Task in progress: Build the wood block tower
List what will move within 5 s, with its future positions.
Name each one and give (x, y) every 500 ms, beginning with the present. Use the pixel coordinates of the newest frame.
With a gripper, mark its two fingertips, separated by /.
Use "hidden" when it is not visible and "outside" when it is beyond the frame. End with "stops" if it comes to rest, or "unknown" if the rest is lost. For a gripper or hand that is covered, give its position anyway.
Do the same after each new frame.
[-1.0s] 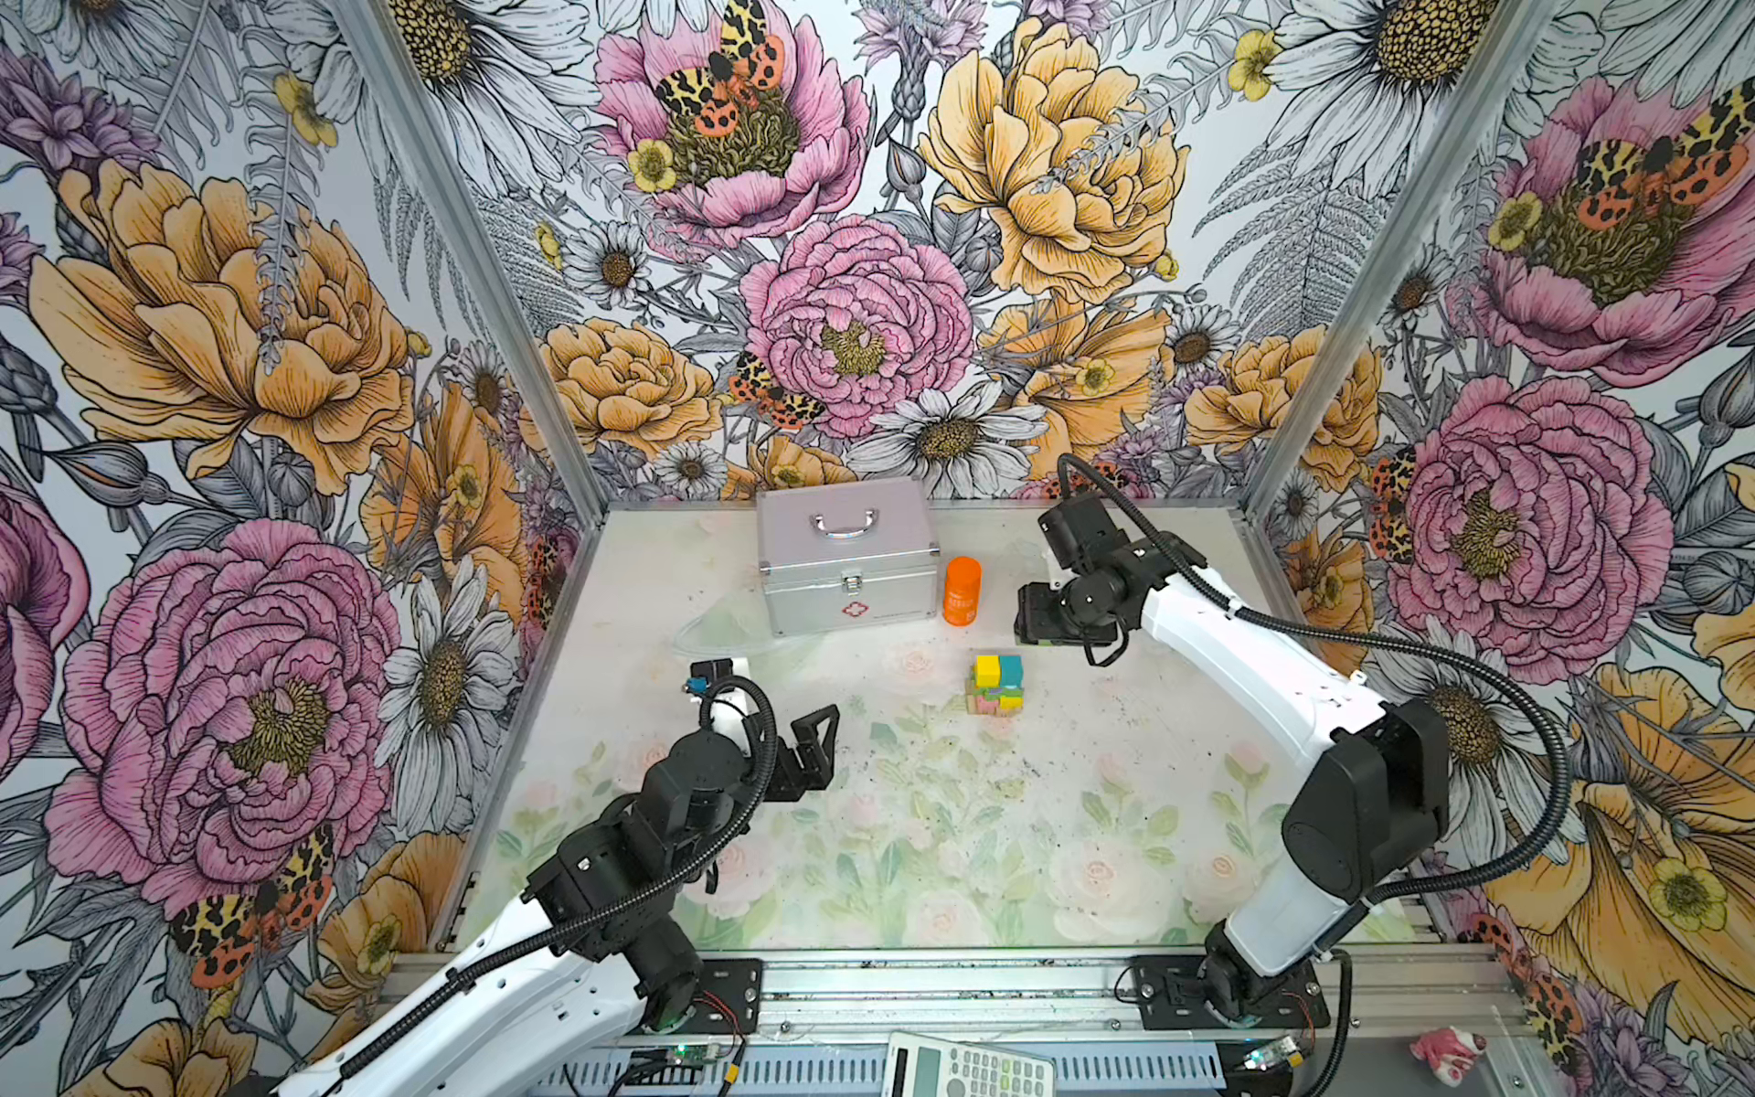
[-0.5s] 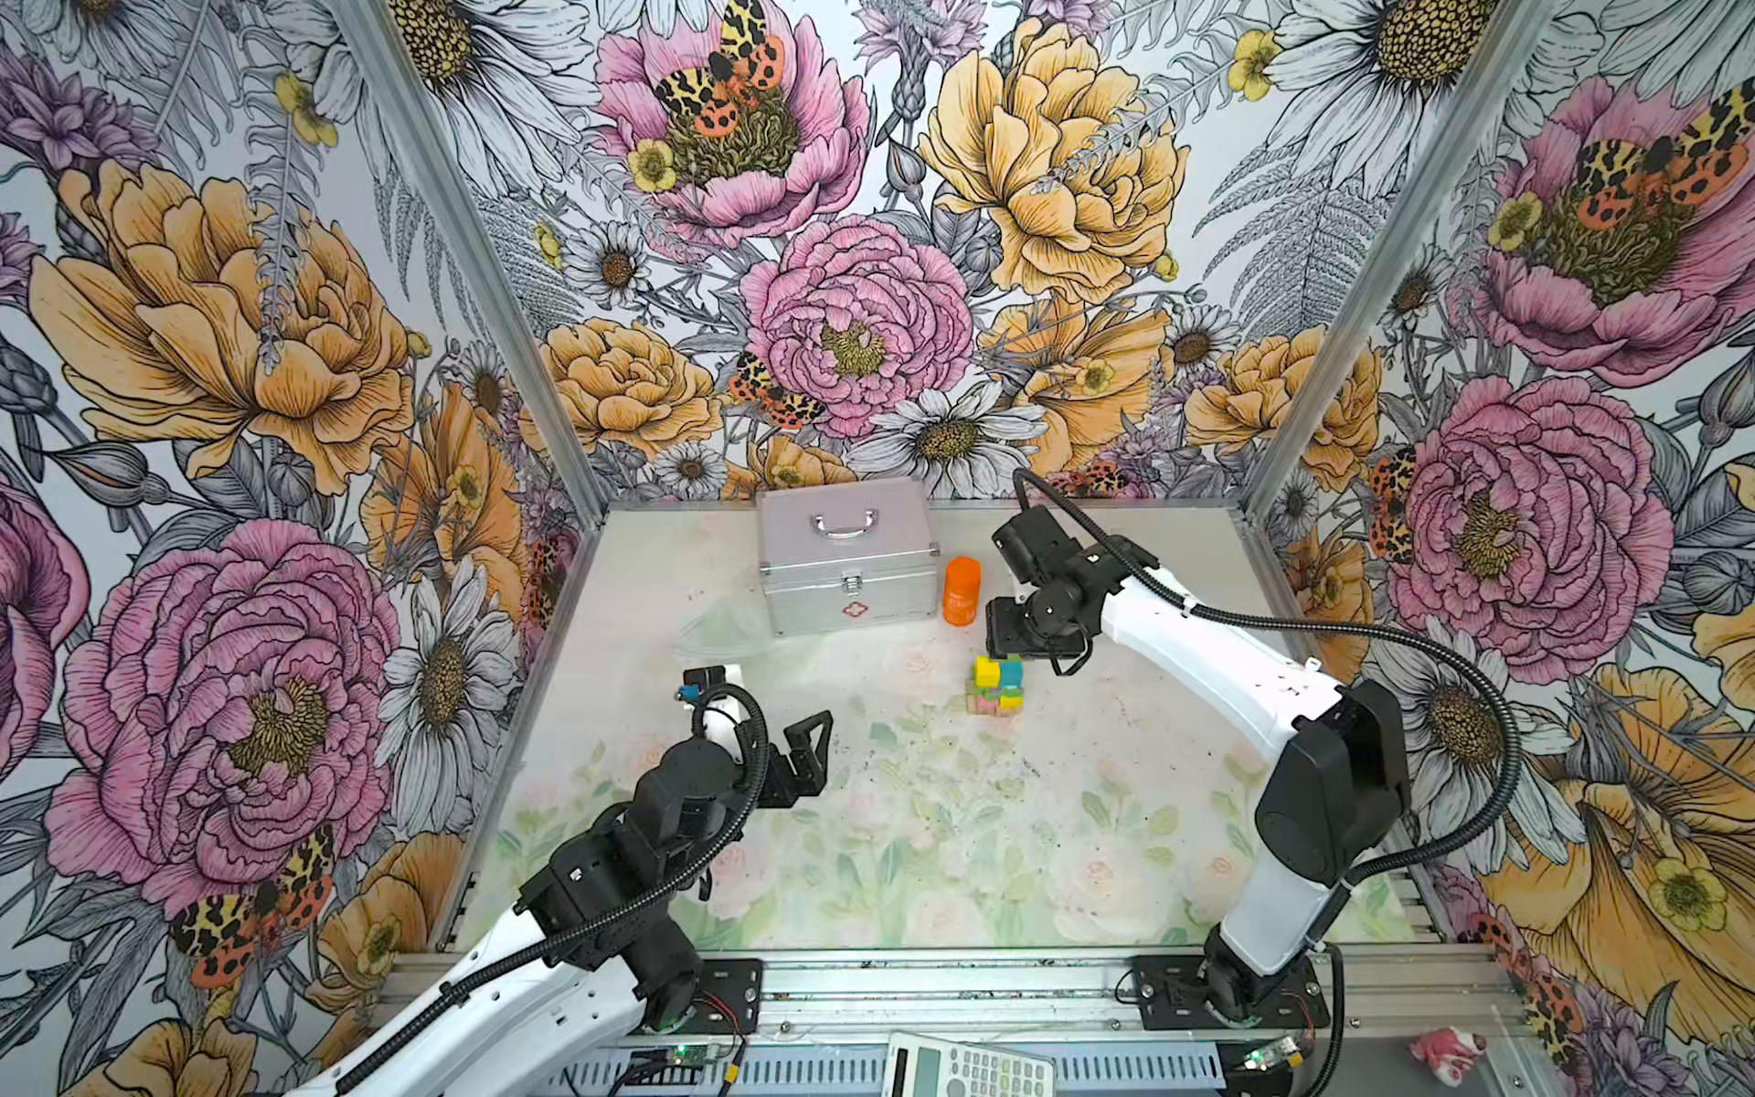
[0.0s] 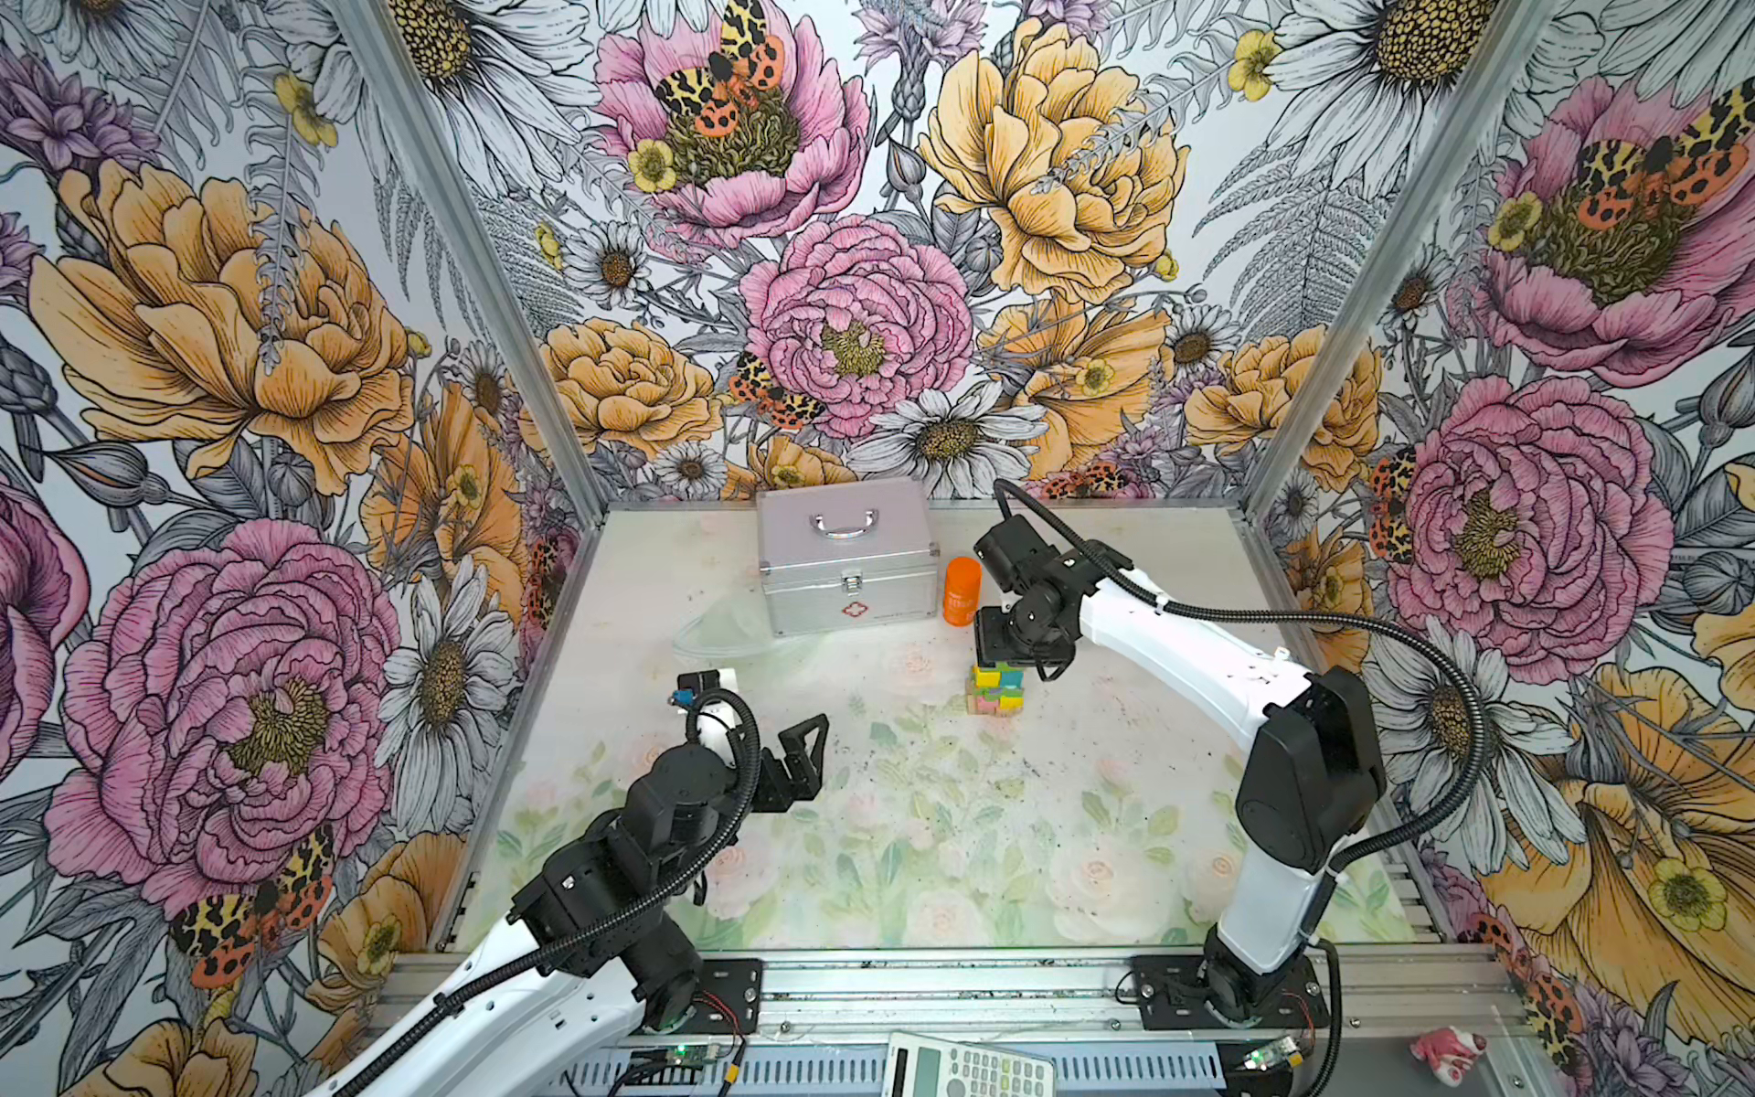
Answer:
robot's right gripper: (984, 654)/(1028, 654) (981, 658)/(1024, 656) (985, 657)/(1028, 655) (985, 654)/(1028, 652) (983, 652)/(1026, 650) (983, 655)/(1026, 653) (982, 655)/(1025, 653) (983, 655)/(1026, 653) (977, 655)/(1027, 652) (971, 638)/(1027, 634) (1076, 580)/(1155, 586)

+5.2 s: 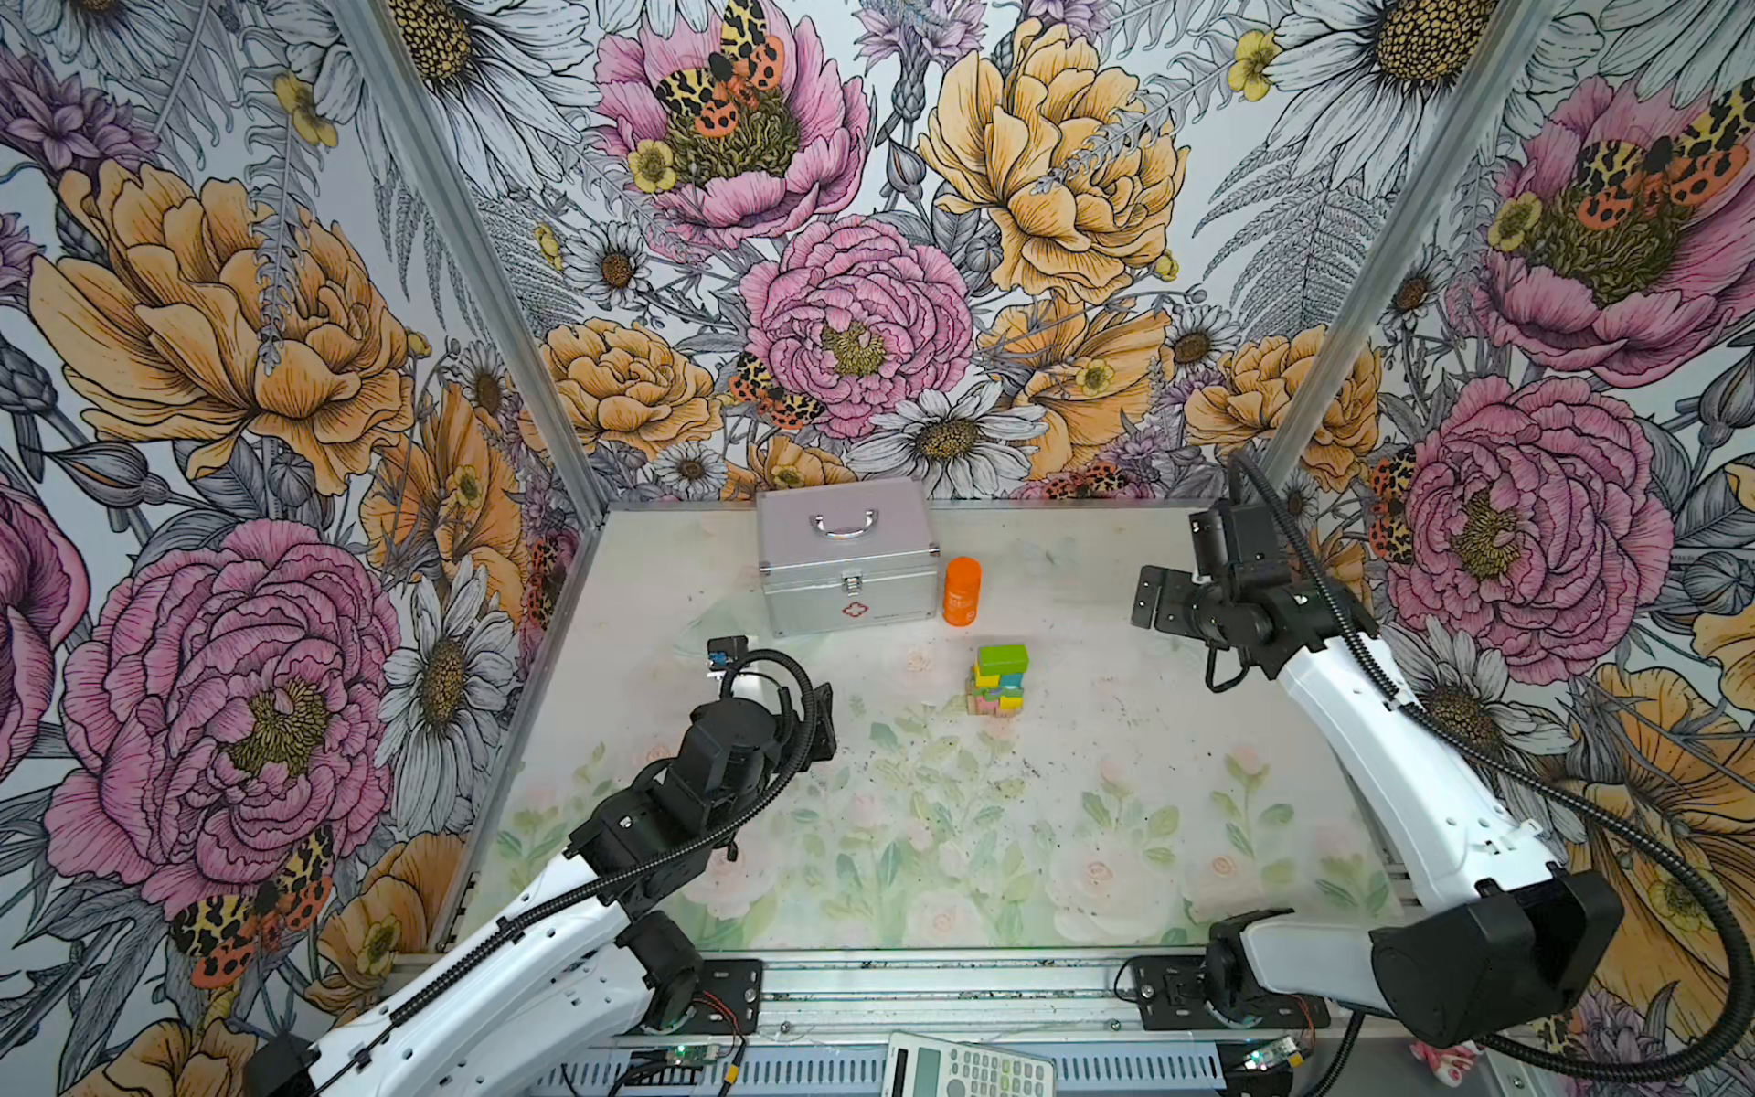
robot's left gripper: (752, 696)/(828, 690) (675, 637)/(755, 621) (651, 649)/(729, 637) (644, 651)/(719, 638) (634, 643)/(709, 623) (608, 599)/(690, 576) (616, 653)/(694, 629) (610, 647)/(681, 624) (642, 647)/(712, 632) stops
robot's right gripper: (1144, 595)/(1225, 611) (1211, 632)/(1289, 659) (1191, 636)/(1264, 658) (1184, 621)/(1257, 640) (1128, 613)/(1207, 619) (1084, 639)/(1161, 635) (1112, 636)/(1191, 635) (1152, 630)/(1235, 639) (1132, 641)/(1207, 645) (1151, 639)/(1223, 647) (1149, 639)/(1219, 647)

